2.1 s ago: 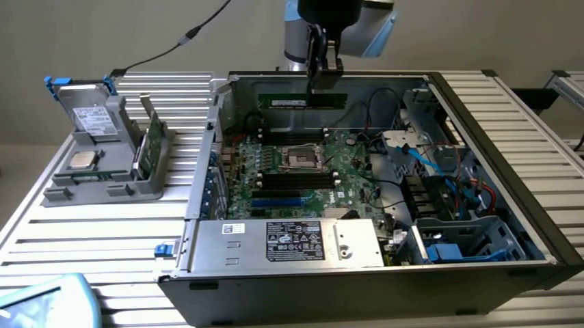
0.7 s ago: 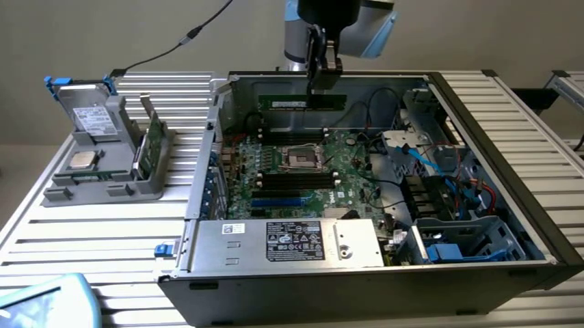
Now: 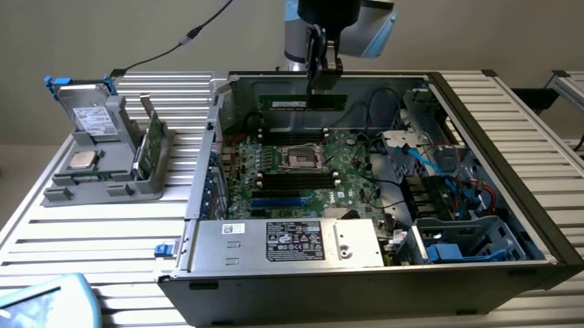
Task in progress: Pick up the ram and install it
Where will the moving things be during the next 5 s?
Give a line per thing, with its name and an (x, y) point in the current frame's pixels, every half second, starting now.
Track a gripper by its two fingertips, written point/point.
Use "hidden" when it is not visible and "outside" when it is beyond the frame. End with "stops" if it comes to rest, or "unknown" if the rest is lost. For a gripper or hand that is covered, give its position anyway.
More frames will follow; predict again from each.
green RAM stick: (302, 102) (302, 107) (302, 112) (302, 116) (302, 120) (303, 125) (304, 130) (304, 134) (302, 138) (301, 141) (301, 144)
gripper: (313, 103)/(314, 104) (313, 107)/(313, 109) (312, 112)/(313, 113) (312, 116)/(312, 118) (312, 121)/(312, 122) (316, 125)/(317, 127) (316, 130)/(316, 131) (314, 134)/(315, 135) (313, 138)/(313, 139) (312, 141)/(312, 143) (312, 145)/(312, 147)

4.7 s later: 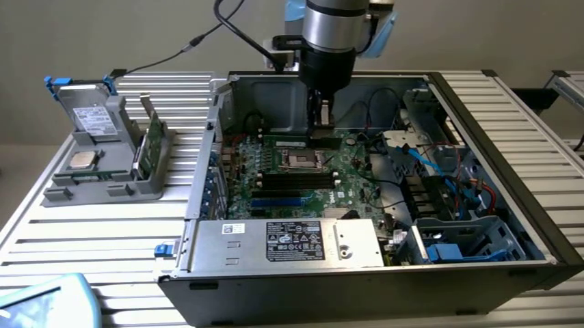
green RAM stick: (301, 142) (301, 146) (301, 149) (300, 152) (299, 156) (299, 159) (298, 163) (297, 167) stops
gripper: (312, 143)/(312, 144) (312, 147)/(312, 148) (311, 150)/(312, 151) (311, 152)/(311, 154) (309, 155)/(309, 156) (307, 159)/(307, 160) (306, 162)/(307, 164) (306, 165)/(307, 167) (306, 165)/(307, 167) (307, 168)/(308, 169) (308, 170)/(308, 171)

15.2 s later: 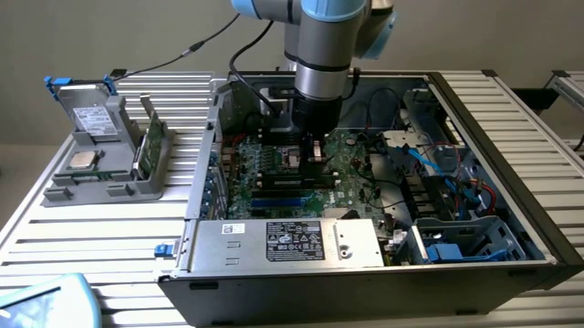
gripper: (304, 172)/(306, 185) (302, 169)/(305, 182) (302, 167)/(305, 180) (302, 167)/(305, 180) (302, 167)/(305, 180) (302, 166)/(305, 179) (306, 166)/(309, 179) (313, 166)/(316, 179) (314, 166)/(318, 179) (315, 169)/(317, 176) (316, 172)/(316, 173)

